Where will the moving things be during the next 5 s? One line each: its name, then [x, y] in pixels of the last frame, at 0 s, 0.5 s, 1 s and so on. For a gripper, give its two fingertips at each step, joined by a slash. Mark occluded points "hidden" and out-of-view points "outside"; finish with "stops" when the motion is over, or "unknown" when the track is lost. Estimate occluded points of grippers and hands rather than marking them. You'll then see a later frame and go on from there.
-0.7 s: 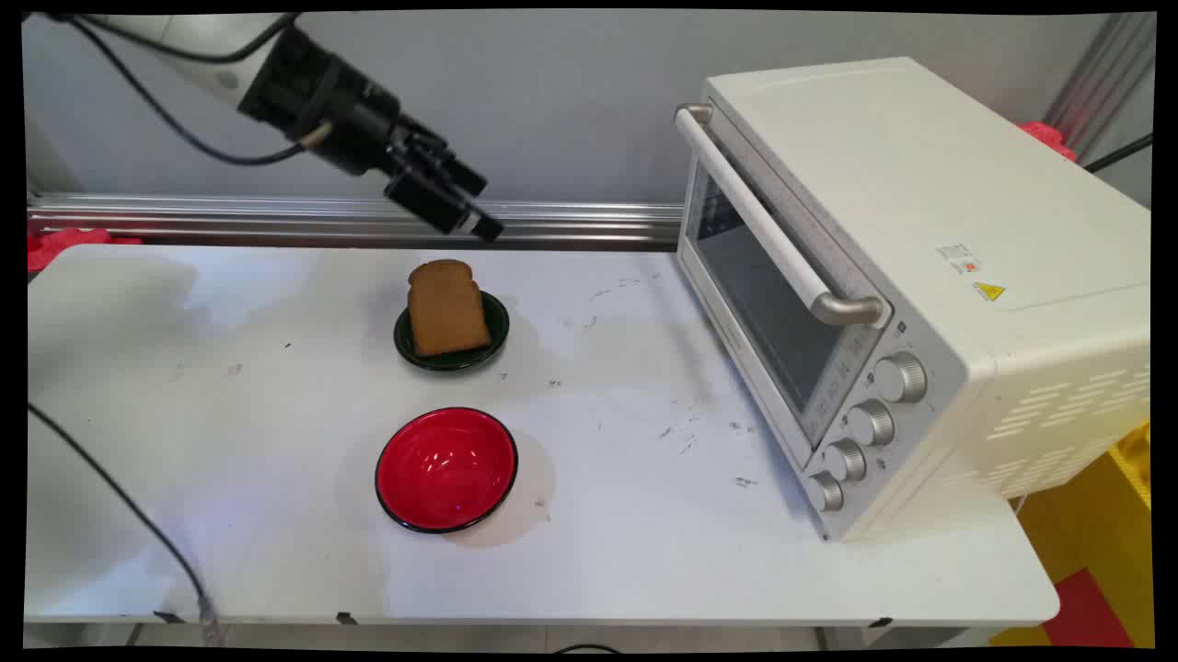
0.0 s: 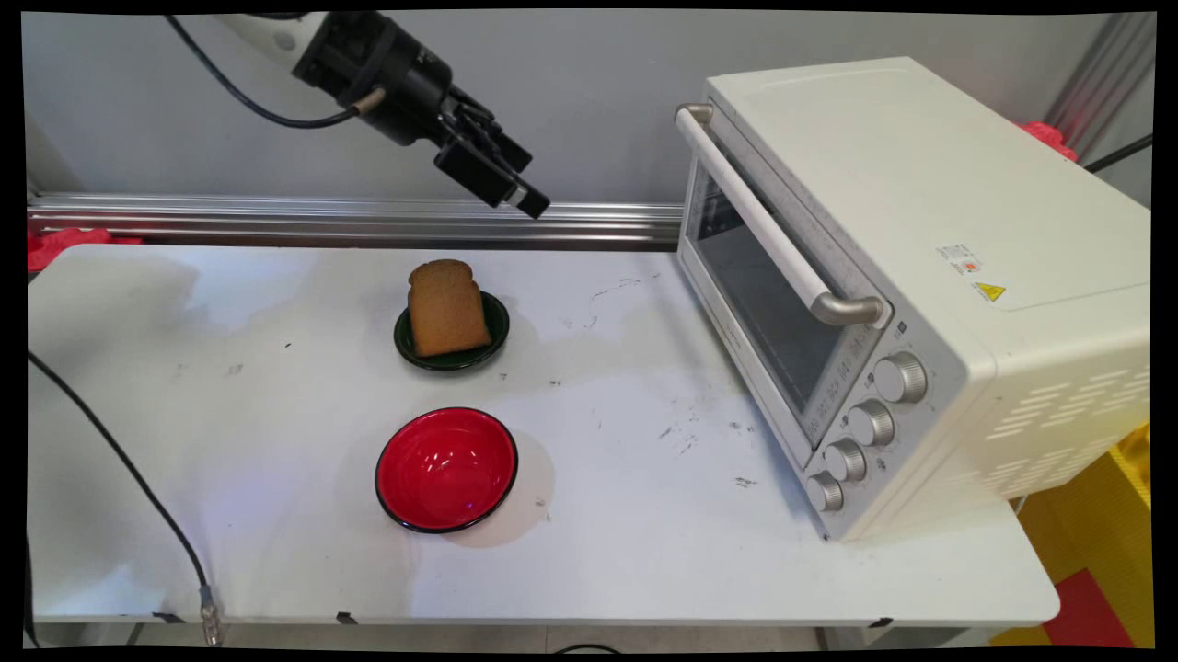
toaster oven glass door with handle: [769, 272] [769, 272] [769, 272] [769, 272] [769, 272] [769, 272] [769, 272] [768, 272] [744, 280] [714, 293] [684, 312]
black robot gripper: [541, 210]/[528, 165] [608, 195]/[598, 164] [675, 180]/[668, 162] [717, 168]/[710, 152] [733, 161]/[723, 149] [747, 161]/[737, 150] [766, 177]/[752, 164] [769, 194]/[753, 184] [734, 229]/[717, 221] [684, 266]/[667, 257] [632, 300]/[616, 289]

